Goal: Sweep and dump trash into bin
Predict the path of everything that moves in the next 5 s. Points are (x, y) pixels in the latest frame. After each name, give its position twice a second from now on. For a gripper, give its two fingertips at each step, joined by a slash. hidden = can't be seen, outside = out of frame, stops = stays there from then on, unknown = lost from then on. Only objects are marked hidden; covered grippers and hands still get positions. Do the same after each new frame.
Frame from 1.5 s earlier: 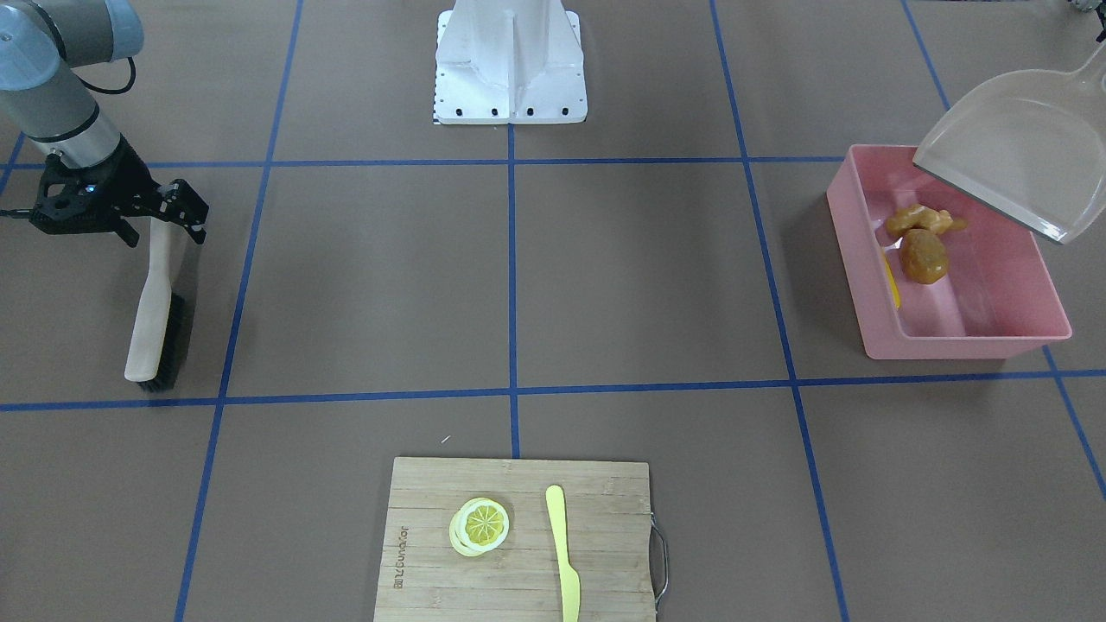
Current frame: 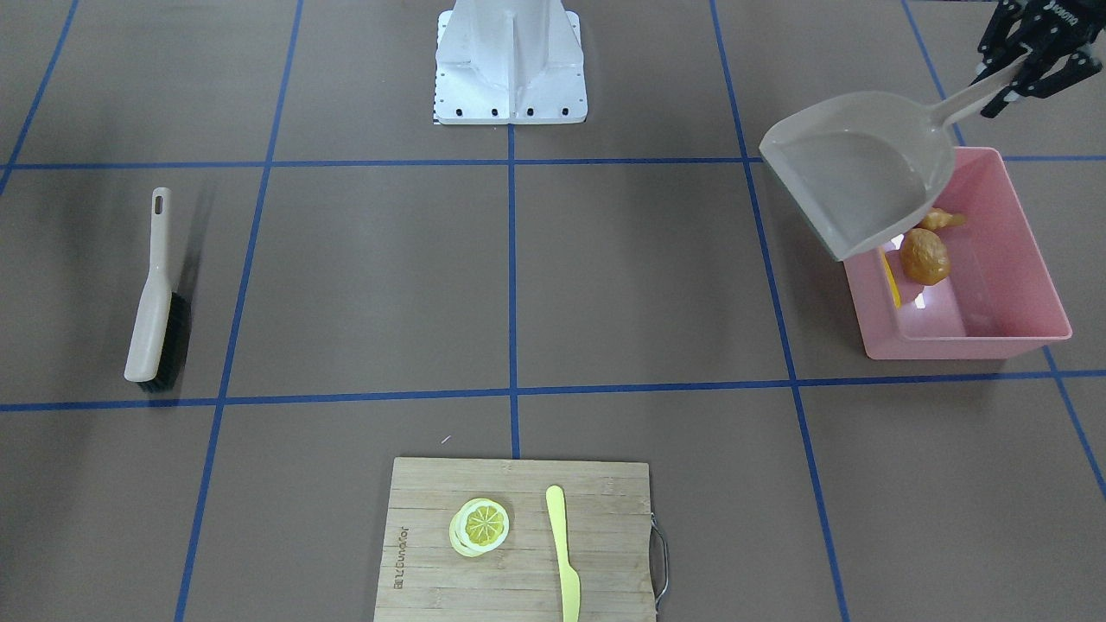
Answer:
white dustpan: (869, 162) (721, 184) (662, 198) (643, 216) (632, 236) (624, 248) (619, 252) stops
robot's left gripper: (973, 119)/(958, 104) (823, 167)/(819, 151) (733, 197)/(732, 180) (719, 206)/(716, 188) (716, 232)/(712, 213) (708, 243)/(705, 224) (701, 244)/(698, 225) (698, 245)/(695, 227) (694, 242)/(691, 223) (699, 252)/(693, 213) (740, 255)/(724, 202)

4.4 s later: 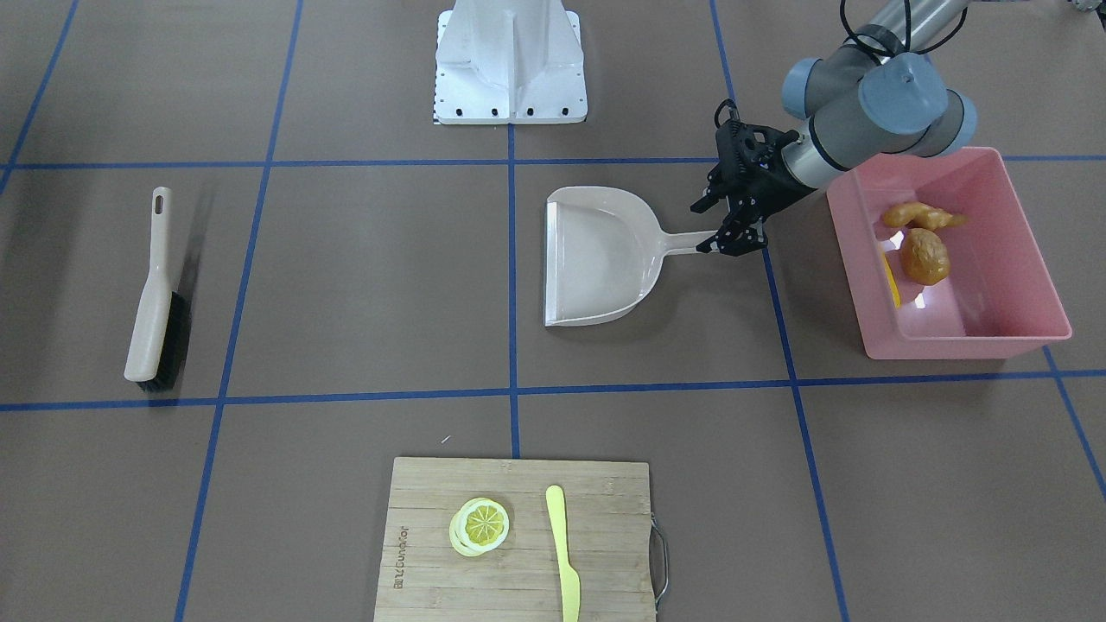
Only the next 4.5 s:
robot's left gripper: (697, 249)/(692, 217) (727, 255)/(714, 202) (890, 255)/(840, 208) (1094, 222)/(1019, 202) outside outside outside outside outside outside

